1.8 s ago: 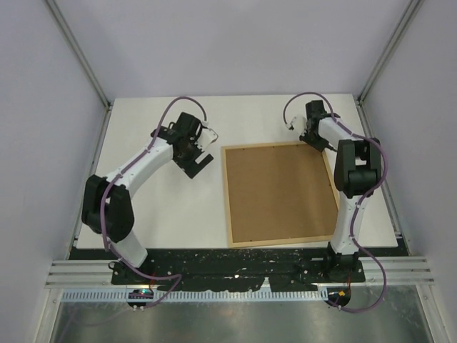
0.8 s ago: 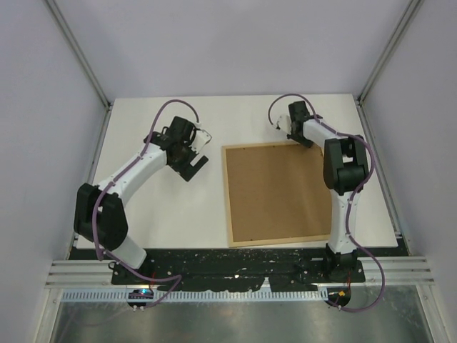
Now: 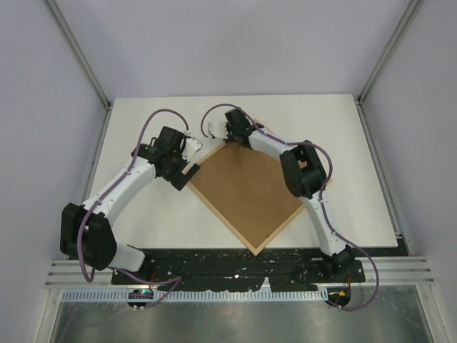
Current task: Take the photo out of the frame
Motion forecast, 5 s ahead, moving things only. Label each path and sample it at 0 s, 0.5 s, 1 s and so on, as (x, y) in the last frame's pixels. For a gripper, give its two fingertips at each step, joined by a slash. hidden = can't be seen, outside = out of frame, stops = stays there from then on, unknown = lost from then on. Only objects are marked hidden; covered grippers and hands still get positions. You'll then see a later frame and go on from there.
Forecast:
wooden picture frame: (256, 184) (250, 188) (250, 188) (251, 187) (262, 165) stops
red-handled screwdriver: hidden hidden hidden hidden hidden hidden hidden (333, 161) (335, 171) (330, 162) (321, 148)
robot's left gripper: (162, 168)/(181, 184) (161, 149)/(180, 165) (178, 147)/(192, 166) (188, 154)/(198, 176) (203, 171)/(208, 194) (210, 186)/(213, 209) (189, 143)/(204, 162) (199, 158)/(215, 170) (199, 175)/(216, 183) (202, 189)/(218, 193) (207, 195)/(223, 199)
robot's right gripper: (242, 133)/(243, 128) (272, 126)/(274, 120) (307, 176)/(310, 170) (316, 174)/(318, 168) (311, 133)/(313, 129) (284, 128)/(285, 123) (301, 127)/(305, 122) (322, 158)/(327, 154) (329, 171)/(334, 167) (324, 163)/(329, 159) (315, 148)/(319, 144)

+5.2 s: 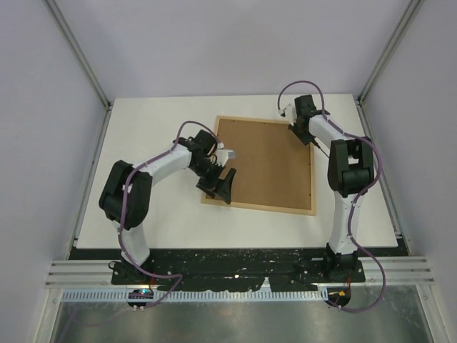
red-handled screwdriver: (316, 144) (298, 136) (281, 129) (281, 128) (282, 131) (270, 134) (264, 153) (264, 164) stops
robot's left gripper: (214, 196)/(230, 201) (218, 147)/(231, 155) (254, 140)/(260, 149) (262, 144)/(270, 150) (279, 152)/(279, 153) (259, 154)/(259, 154) (254, 172)/(254, 172) (253, 180)/(253, 180) stops
robot's right gripper: (308, 142)/(313, 138) (286, 110)/(291, 107) (269, 111)/(269, 113) (271, 110)/(270, 111) (272, 111)/(271, 112) (272, 125)/(274, 122) (263, 160)/(265, 155) (262, 168)/(262, 162) (265, 173)/(264, 164) (266, 170)/(265, 162) (260, 171)/(260, 161)

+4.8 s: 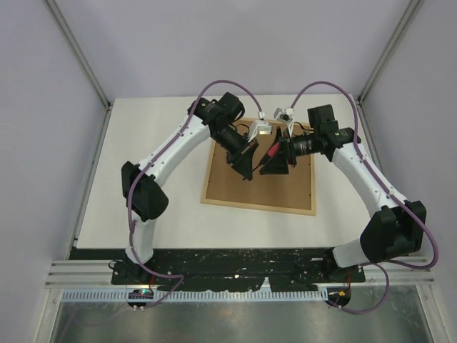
red-handled screwdriver: (263, 161) (264, 160) (265, 160) (265, 160) (264, 161) (265, 158) (264, 151) (262, 149) (257, 150) (252, 151) (240, 160)
robot's left gripper: (252, 178)/(252, 178) (253, 179)/(253, 179) (253, 179)/(253, 179) (254, 178)/(254, 178) (253, 175)/(254, 180) (210, 151)/(221, 157) (197, 163)/(213, 164) (199, 160)/(214, 160) (208, 166)/(213, 166) (210, 170)/(211, 170) (210, 171)/(210, 171)
robot's right gripper: (261, 171)/(260, 162) (259, 167)/(260, 157) (265, 163)/(264, 153) (259, 166)/(259, 158) (257, 164)/(257, 160) (259, 157)/(261, 155) (258, 151)/(261, 154) (256, 143)/(257, 145) (247, 148)/(249, 150) (245, 150)/(247, 152) (235, 162)/(238, 163)

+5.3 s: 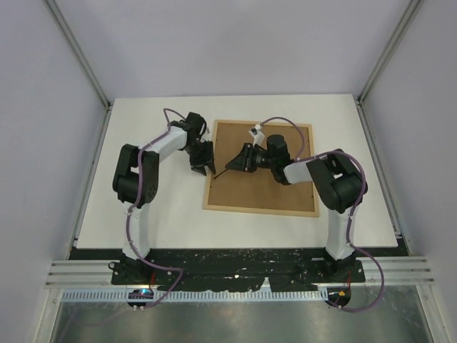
red-handled screwdriver: (234, 166) (233, 168) (231, 170) (231, 170) (231, 170) (230, 171) (227, 171) (223, 172) (219, 173) (229, 173) (248, 172)
robot's left gripper: (207, 174)/(215, 172) (204, 173)/(208, 172) (206, 176)/(208, 176) (207, 179)/(209, 178) (207, 179)/(209, 179) (208, 179)/(209, 179) (208, 179)/(209, 179) (209, 180)/(210, 180) (208, 183)/(209, 182) (208, 182)/(212, 181) (208, 179)/(219, 181)
robot's right gripper: (227, 166)/(229, 166) (225, 170)/(228, 170) (223, 172)/(225, 172) (223, 172)/(225, 173) (224, 172)/(226, 173) (223, 173)/(226, 174) (222, 173)/(225, 173) (215, 170)/(219, 170) (210, 173)/(214, 172) (219, 171)/(221, 173) (252, 159)/(255, 158)

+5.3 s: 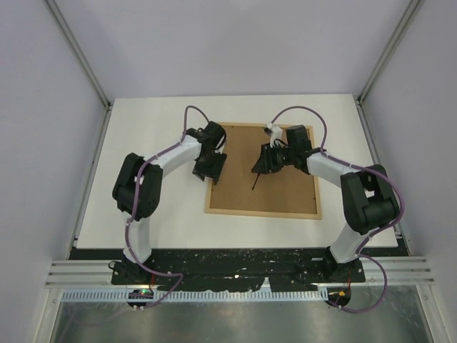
robot's left gripper: (204, 179)/(215, 182) (205, 184)/(215, 188) (207, 186)/(216, 189) (208, 187)/(214, 189) (206, 188)/(215, 191) (208, 189)/(213, 191) (207, 189)/(211, 190) (206, 189)/(209, 188) (204, 175)/(213, 175) (202, 188)/(212, 190) (205, 189)/(210, 190)

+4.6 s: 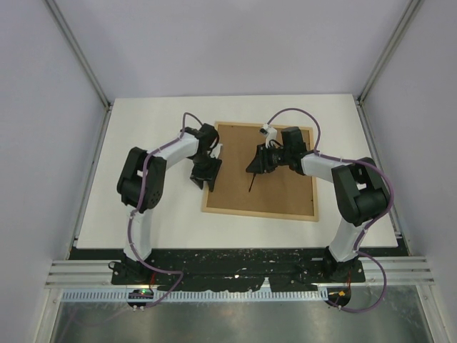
red-handled screwdriver: (256, 171) (256, 171) (253, 172) (251, 172) (245, 151) (238, 141) (227, 143) (224, 144) stops
robot's left gripper: (203, 188)/(212, 190) (205, 189)/(209, 189) (204, 189)/(207, 189) (202, 188)/(207, 187) (200, 160)/(208, 159) (205, 156)/(214, 155) (204, 163)/(212, 163) (203, 165)/(209, 164) (205, 166)/(210, 165) stops
robot's right gripper: (247, 171)/(250, 169) (246, 171)/(249, 169) (243, 172)/(246, 170) (242, 172)/(245, 170) (235, 150)/(238, 150) (229, 139)/(231, 140) (219, 139)/(221, 141) (217, 141)/(219, 143) (220, 139)/(221, 141) (216, 143)/(218, 144) (214, 142)/(216, 144)

